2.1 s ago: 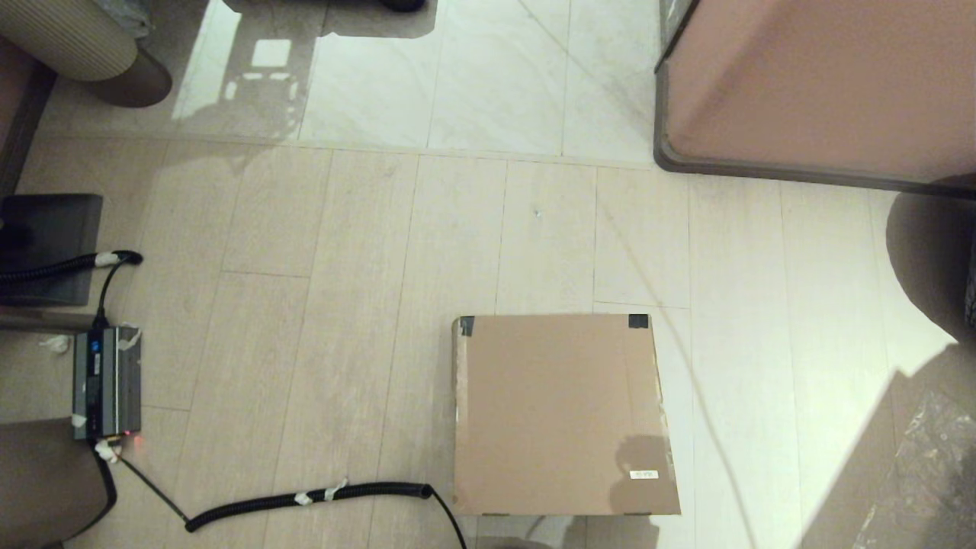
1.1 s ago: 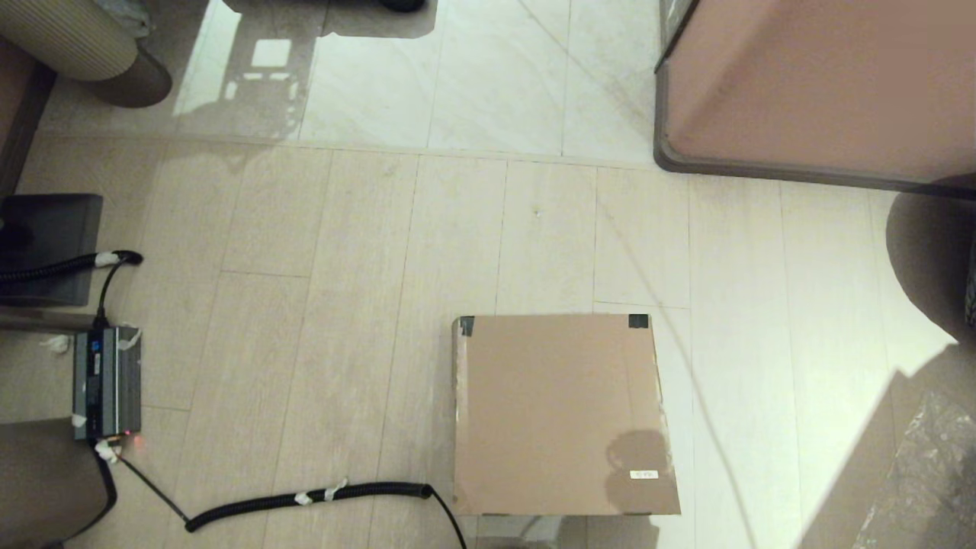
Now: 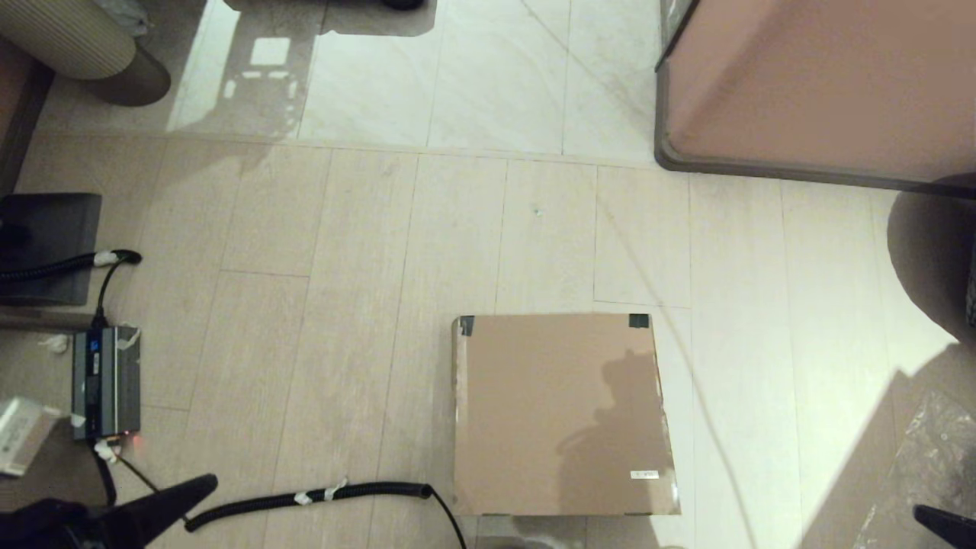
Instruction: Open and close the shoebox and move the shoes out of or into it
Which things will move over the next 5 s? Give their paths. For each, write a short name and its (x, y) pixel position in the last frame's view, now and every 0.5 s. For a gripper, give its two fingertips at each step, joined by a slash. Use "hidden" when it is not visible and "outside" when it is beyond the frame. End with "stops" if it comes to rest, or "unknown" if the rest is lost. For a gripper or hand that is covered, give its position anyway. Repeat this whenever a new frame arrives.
robot's left gripper: (201, 479)/(204, 479) (251, 508)/(253, 508) (313, 488)/(315, 488) (379, 470)/(381, 470) (432, 436)/(434, 436) (444, 444)/(445, 444) (455, 443)/(457, 444) (458, 446)/(460, 446) (451, 440)/(453, 440) (443, 422)/(444, 422) (423, 406)/(425, 405)
robot's right gripper: (915, 502)/(918, 502) (858, 503)/(861, 503) (777, 461)/(779, 461) (724, 448)/(726, 448) (702, 446)/(704, 446) (686, 444)/(688, 444) (662, 440)/(664, 440) (663, 445)/(665, 445) (667, 451)/(668, 452) (671, 475)/(672, 476) (675, 486)/(677, 487)

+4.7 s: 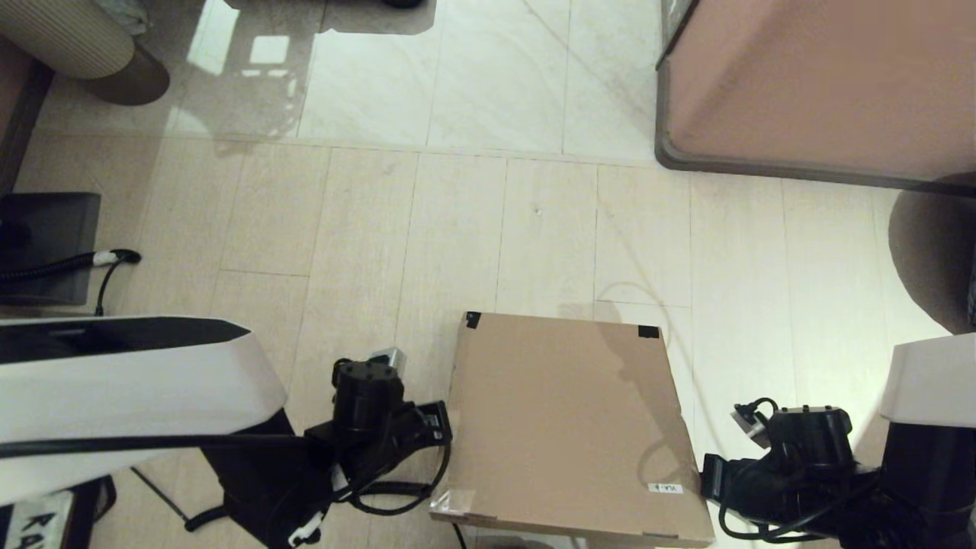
brown cardboard shoebox: (566, 430) (566, 430) (564, 428) (562, 425) (560, 419) (555, 397) (545, 360) (536, 340) stops
robot's left gripper: (438, 417)/(439, 417) (414, 401)/(416, 401) (404, 396)/(406, 395) (389, 389)/(391, 388) (388, 385)/(390, 384) (387, 383)/(389, 382) (366, 369)/(367, 368) (343, 353)/(345, 353) (322, 363)/(324, 362) (244, 377)/(246, 376) (221, 394)/(224, 393)
robot's right gripper: (672, 478)/(673, 479) (675, 487)/(676, 487) (675, 488)/(676, 489) (677, 469)/(678, 470) (685, 450)/(686, 451) (668, 429)/(669, 431) (653, 352)/(653, 353) (654, 273)/(654, 275) (628, 340)/(629, 341) (603, 431)/(606, 431) (574, 459)/(610, 440)

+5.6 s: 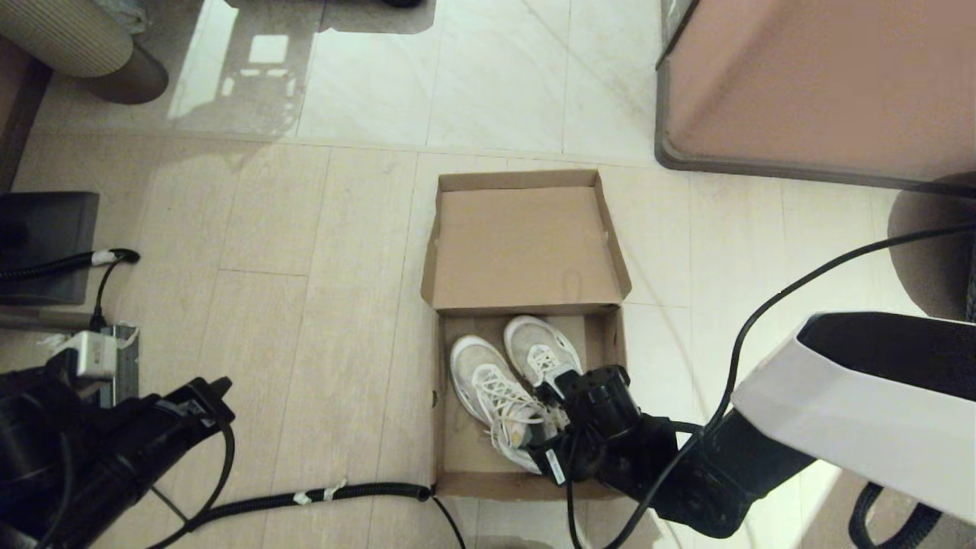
white sneaker: (505, 404) (505, 404) (505, 404) (505, 404) (509, 405) (511, 409) (510, 410) (534, 391) (605, 348) (667, 308) (704, 294)
white sneaker: (558, 384) (558, 384) (558, 384) (558, 385) (561, 390) (567, 398) (577, 402) (610, 385) (685, 352) (748, 321) (781, 309)
robot's left gripper: (220, 392)/(222, 391) (220, 388)/(223, 387) (223, 384)/(225, 383) (222, 382)/(224, 381) (217, 376)/(219, 375) (214, 374)/(217, 373) (212, 372)/(214, 371) (212, 379)/(214, 378) (214, 377)/(216, 376) (219, 373)/(222, 372) (231, 385)/(233, 384)
robot's right gripper: (528, 446)/(577, 418) (532, 439)/(583, 411) (533, 420)/(583, 396) (526, 420)/(575, 395) (541, 419)/(563, 407) (547, 413)/(556, 408) (549, 423)/(560, 417) (577, 402)/(590, 396) (656, 366)/(670, 363) (751, 317)/(766, 317) (805, 301)/(820, 303)

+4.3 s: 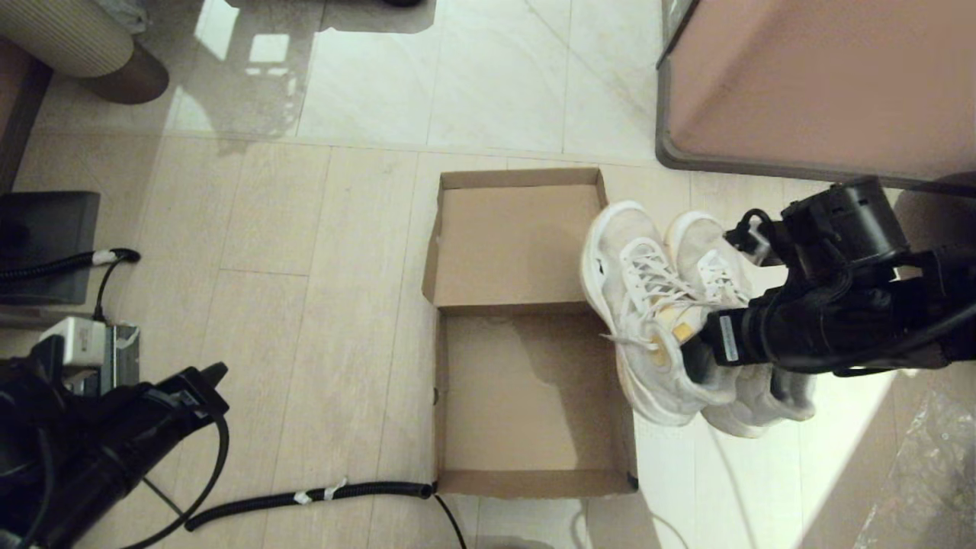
white sneaker: (650, 314) (687, 301) (724, 287) (706, 295) (698, 296) stops
white sneaker: (732, 326) (766, 314) (799, 302) (770, 309) (755, 314) stops
robot's left gripper: (216, 377)/(218, 376) (226, 373)/(229, 372) (243, 390)/(245, 389) (220, 427)/(222, 426) (212, 418)/(215, 417) (206, 417)/(208, 416) (193, 414)/(196, 413) (215, 416)/(218, 415) (348, 366)/(350, 366) (319, 371)/(321, 371) (275, 393)/(277, 392)
robot's right gripper: (701, 332)/(715, 331) (803, 308)/(819, 309) (782, 301)/(795, 302) (741, 310)/(752, 312) (722, 313)/(761, 318) (741, 307)/(802, 312) (776, 380)/(864, 380) (811, 430)/(913, 429) (799, 405)/(899, 404) (736, 351)/(813, 355) (743, 339)/(809, 345)

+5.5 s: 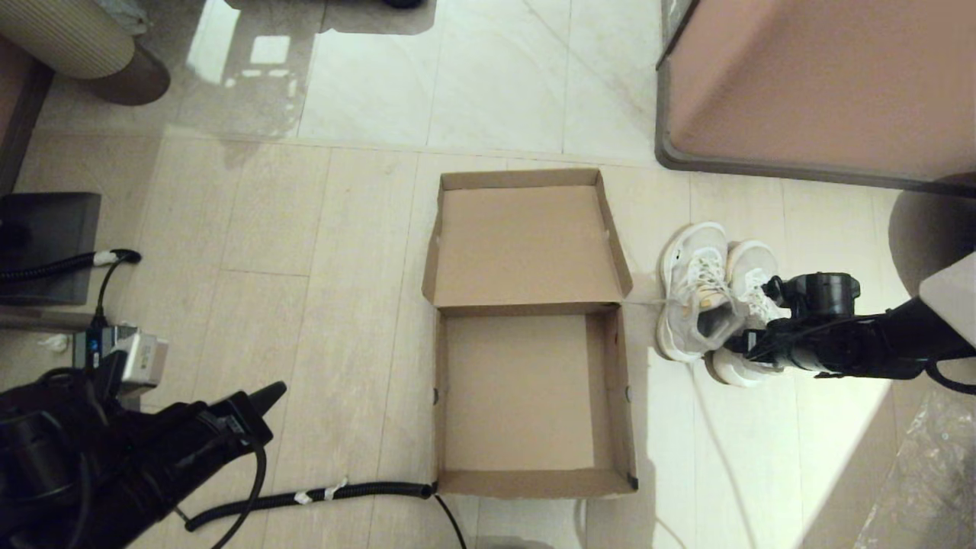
white sneaker: (695, 293) (695, 293) (692, 292) (691, 291) (691, 291) (691, 291) (691, 291) (690, 292) (688, 307) (686, 333) (684, 359)
white sneaker: (749, 314) (750, 314) (762, 306) (766, 298) (762, 294) (761, 294) (761, 294) (758, 299) (757, 317) (759, 346) (761, 374)
robot's left gripper: (275, 398)/(277, 397) (279, 394)/(281, 394) (275, 398)/(277, 397) (273, 399)/(275, 399) (267, 409)/(269, 408) stops
robot's right gripper: (727, 341)/(786, 347) (727, 354)/(787, 356) (725, 348)/(785, 352) (767, 341)/(833, 348) (740, 328)/(799, 334) (742, 324)/(803, 330) (735, 319)/(794, 325) (705, 320)/(756, 333) (697, 342)/(749, 353) (707, 359)/(743, 363) (728, 396)/(741, 398)

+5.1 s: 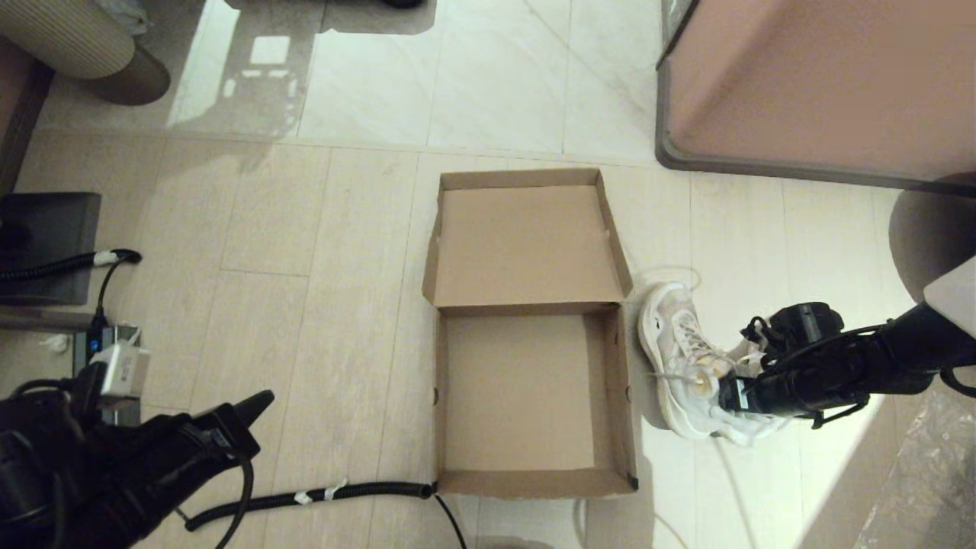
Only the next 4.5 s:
white sneaker: (683, 363) (700, 347) (700, 339) (647, 365) (577, 413) (522, 431) (501, 408) (500, 393) (500, 384) (507, 390)
white sneaker: (761, 378) (781, 363) (784, 352) (732, 364) (666, 398) (614, 410) (580, 392) (578, 387) stops
robot's left gripper: (263, 407)/(265, 406) (257, 408)/(260, 407) (256, 407)/(259, 406) (255, 404)/(257, 403) (255, 402)/(258, 401) (258, 405)/(260, 405) (261, 406)/(263, 406) (261, 414)/(263, 414) (257, 426)/(259, 426) (252, 430)/(254, 430)
robot's right gripper: (731, 403)/(744, 405) (756, 392)/(770, 393) (773, 364)/(788, 364) (716, 390)/(731, 386) (640, 456)/(655, 446) (574, 450)/(589, 441) (547, 443)/(561, 437) (537, 430)/(550, 424) (535, 419)/(548, 416) (522, 423)/(558, 416)

